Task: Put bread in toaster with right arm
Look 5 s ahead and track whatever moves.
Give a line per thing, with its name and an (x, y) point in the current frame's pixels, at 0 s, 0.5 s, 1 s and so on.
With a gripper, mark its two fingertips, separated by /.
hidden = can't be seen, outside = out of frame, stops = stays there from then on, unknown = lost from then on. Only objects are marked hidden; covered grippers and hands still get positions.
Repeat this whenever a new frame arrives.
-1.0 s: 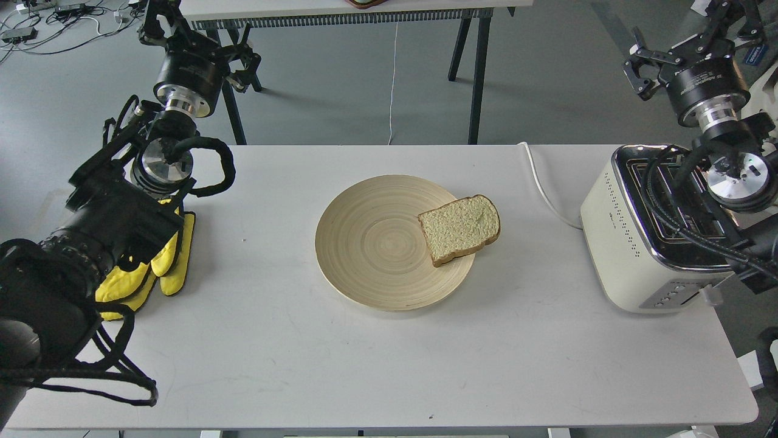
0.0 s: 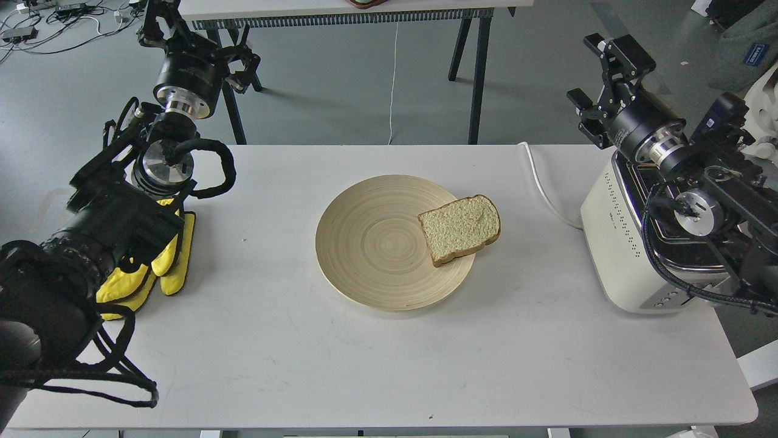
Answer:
slice of bread: (459, 229) (459, 229) (459, 229) (457, 228) (479, 195) (591, 123) (708, 137) (688, 177) (675, 190) (667, 199) (666, 200)
robot's right gripper: (580, 56)/(569, 103) (501, 168)/(521, 190) (482, 212)/(502, 223) (486, 220)/(488, 221) (500, 181)/(502, 182) (635, 96)/(637, 97) (756, 137)/(759, 138) (715, 159)/(718, 160) (679, 161)/(722, 165) (681, 44)/(699, 84) outside/(632, 39)

